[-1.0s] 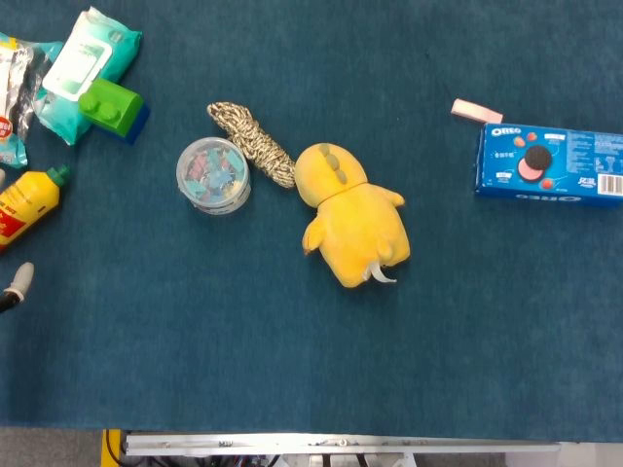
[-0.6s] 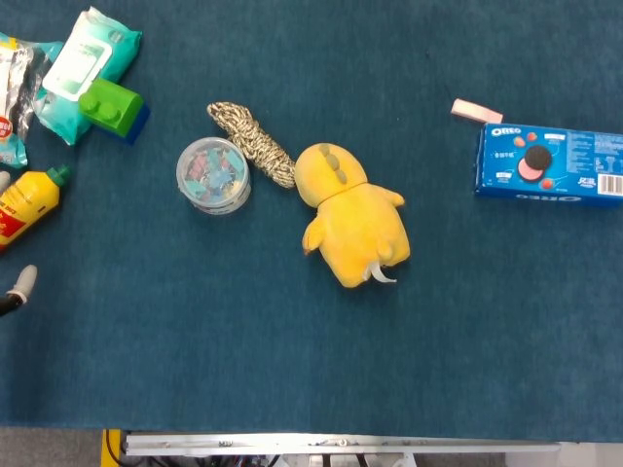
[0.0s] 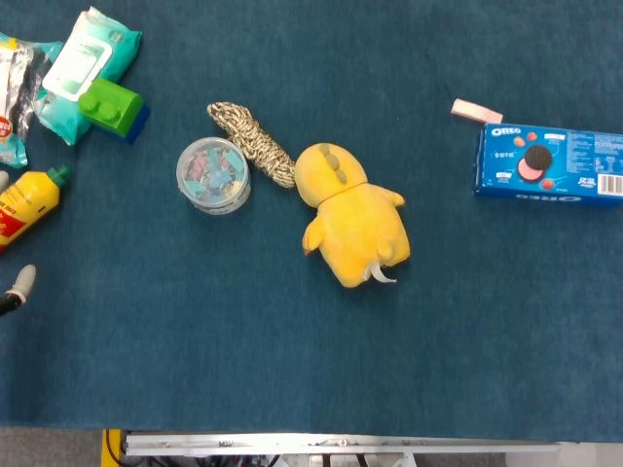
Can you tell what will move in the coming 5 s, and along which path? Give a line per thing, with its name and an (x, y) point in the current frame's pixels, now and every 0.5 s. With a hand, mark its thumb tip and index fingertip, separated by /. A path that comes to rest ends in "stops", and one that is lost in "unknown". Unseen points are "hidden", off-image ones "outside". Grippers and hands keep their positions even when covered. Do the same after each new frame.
left robot hand: (31, 267)/(4, 173) (30, 270)/(2, 176) (27, 271)/(0, 179) (24, 273)/(0, 181) (23, 275)/(0, 183) (26, 278)/(0, 185) stops
right robot hand: outside (602, 245)/(583, 140) (480, 268)/(418, 189) (411, 311)/(362, 222) (387, 331)/(333, 248) (375, 328)/(315, 255) (366, 320)/(304, 251) (364, 328)/(298, 262) (366, 317)/(300, 254) (363, 317)/(297, 253) (364, 313)/(297, 250)

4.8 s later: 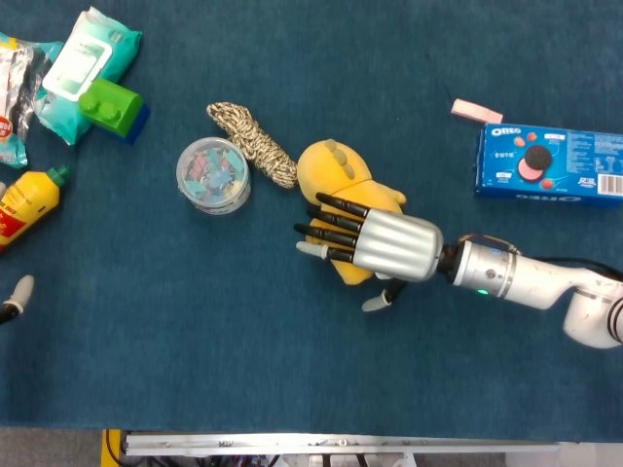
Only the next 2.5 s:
left robot hand: (30, 276)/(2, 184) (30, 276)/(2, 184) (32, 275)/(4, 181) (31, 270)/(4, 176) (33, 263)/(9, 169) (42, 262)/(21, 167)
right robot hand: (364, 308)/(298, 245) (364, 319)/(297, 258) (363, 290)/(302, 221) (429, 228)/(374, 152) (587, 177)/(558, 96) outside

